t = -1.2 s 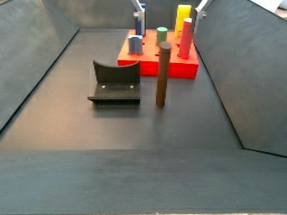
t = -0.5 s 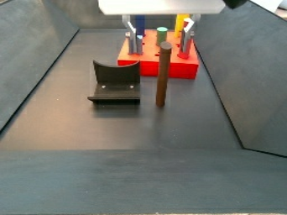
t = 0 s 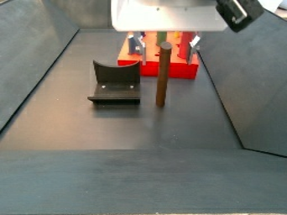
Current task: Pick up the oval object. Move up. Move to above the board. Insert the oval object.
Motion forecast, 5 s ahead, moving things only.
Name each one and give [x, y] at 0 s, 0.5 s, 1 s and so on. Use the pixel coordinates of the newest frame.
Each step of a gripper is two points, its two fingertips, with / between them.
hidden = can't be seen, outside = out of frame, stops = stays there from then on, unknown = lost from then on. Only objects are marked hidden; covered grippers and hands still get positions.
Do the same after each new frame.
brown oval peg: [163, 75] [166, 75] [166, 73] [165, 73] [170, 53] [174, 34] [178, 15] [175, 2] [169, 0] hidden hidden
gripper: [147, 62]/[185, 62] [158, 64]/[176, 64] [158, 62]/[175, 62] [157, 62]/[175, 62] [159, 40]/[178, 41] [166, 8]/[189, 10] outside outside outside outside outside

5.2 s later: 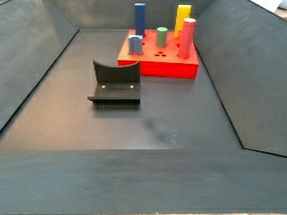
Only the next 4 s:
brown oval peg: hidden hidden hidden [160, 3] [159, 9] [158, 16] [162, 16] [163, 17] [160, 20]
gripper: outside outside outside outside outside outside/[158, 3] outside/[162, 2] [165, 1]/[163, 4] [161, 12]/[159, 16]

